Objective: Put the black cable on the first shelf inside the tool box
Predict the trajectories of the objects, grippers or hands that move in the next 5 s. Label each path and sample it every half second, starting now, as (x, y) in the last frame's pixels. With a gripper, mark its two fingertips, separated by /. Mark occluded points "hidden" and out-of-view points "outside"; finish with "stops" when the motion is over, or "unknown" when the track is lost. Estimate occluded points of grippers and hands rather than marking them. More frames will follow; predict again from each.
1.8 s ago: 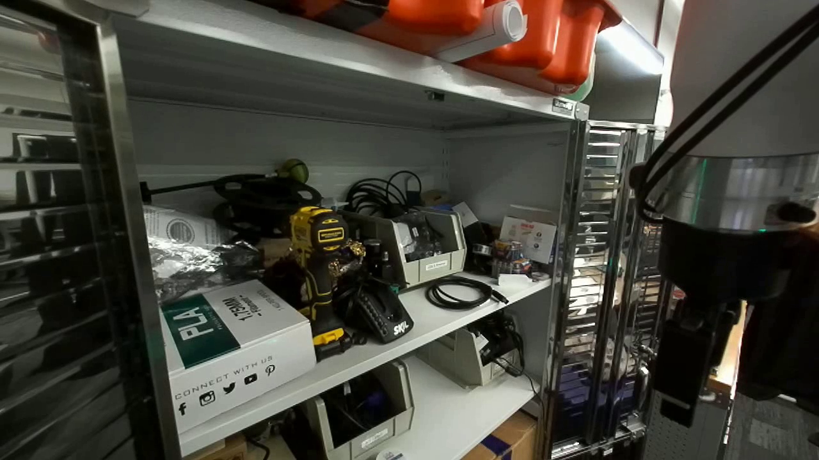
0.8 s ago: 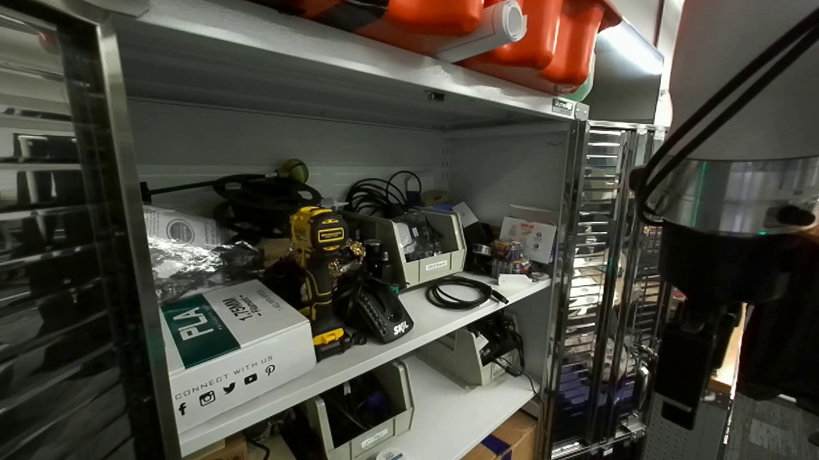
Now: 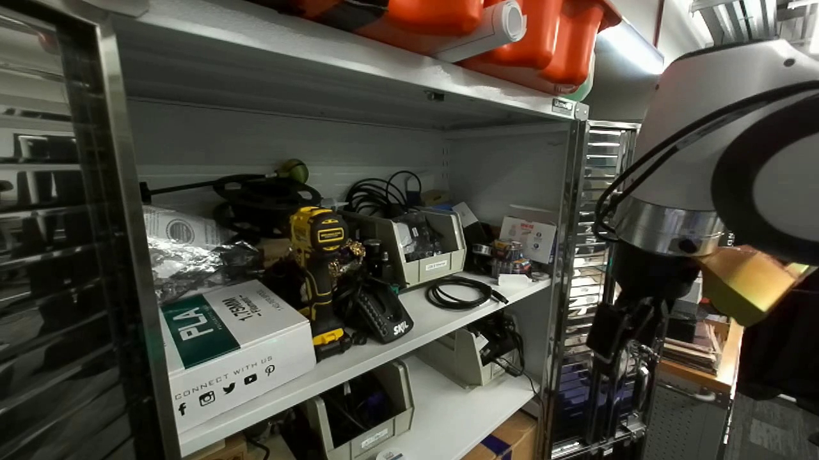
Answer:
gripper: (639, 341)/(603, 370) (617, 331)/(576, 340) (575, 304)/(535, 306) (567, 302)/(528, 304) (568, 305)/(529, 307) (551, 300)/(513, 301) (517, 292)/(481, 290) (500, 284)/(466, 281) (499, 294)/(466, 292) (496, 296)/(480, 297) (494, 300)/(487, 300)

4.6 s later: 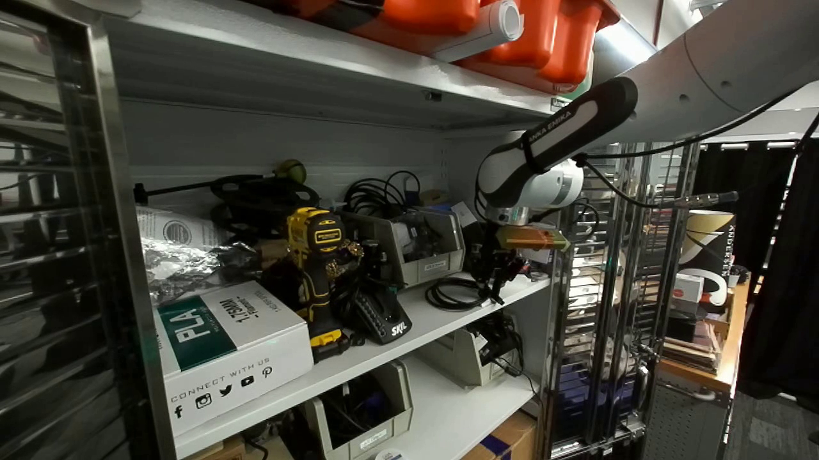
coiled black cable: (462, 293) (463, 298) (462, 295) (467, 293) (472, 290) (475, 283) (471, 259) (456, 225) (443, 217) (430, 224) (421, 226)
gripper: (495, 297)/(483, 298) (495, 300)/(488, 301) (493, 293)/(486, 294) (487, 281)/(480, 280) (497, 281)/(489, 280) (509, 283)/(501, 282) (505, 264)/(498, 261) (485, 228)/(479, 225) (474, 233)/(468, 230) (450, 234)/(445, 231) (441, 232)/(435, 230)

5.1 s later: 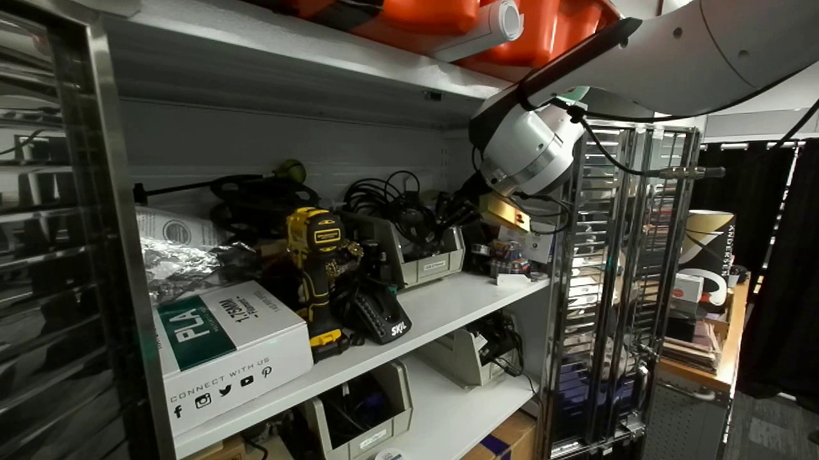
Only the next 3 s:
gripper: (438, 233)/(433, 231) (433, 237)/(427, 236) (439, 232)/(417, 231) (445, 231)/(416, 231) (460, 245)/(429, 245) (489, 267)/(455, 267) (548, 294)/(509, 295)

